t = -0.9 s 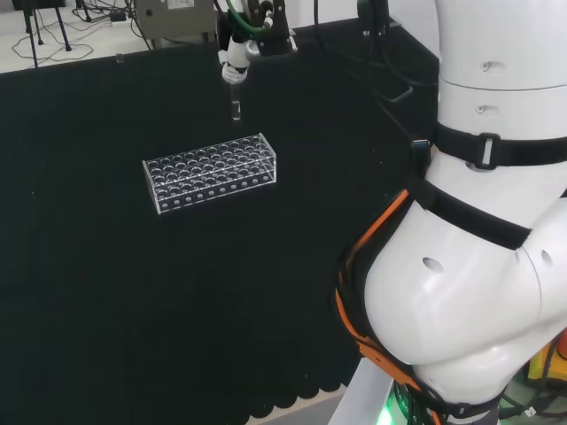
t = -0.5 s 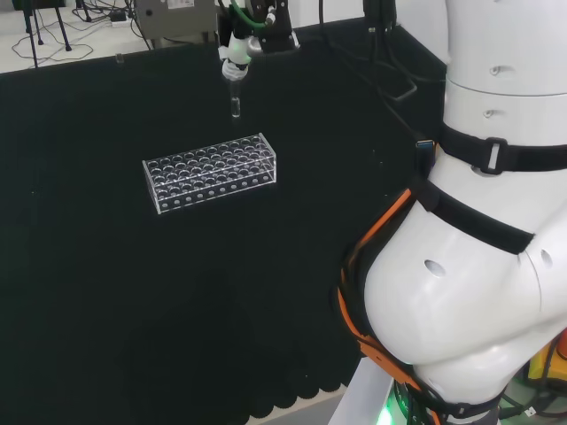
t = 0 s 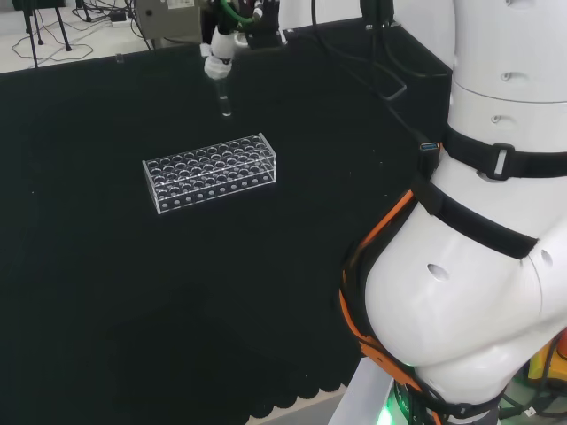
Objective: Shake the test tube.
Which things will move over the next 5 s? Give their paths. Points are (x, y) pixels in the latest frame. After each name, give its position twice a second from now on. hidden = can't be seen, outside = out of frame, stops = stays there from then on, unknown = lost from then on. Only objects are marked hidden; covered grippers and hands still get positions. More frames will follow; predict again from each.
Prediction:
clear test tube: (221, 90) (198, 95) (235, 93) (269, 88) (279, 84) (241, 89) (205, 93) (213, 94) (260, 86) (287, 79) (271, 81)
robot's hand: (224, 66) (200, 69) (227, 69) (280, 62) (282, 59) (243, 64) (197, 69) (211, 68) (264, 62) (299, 50) (276, 56)

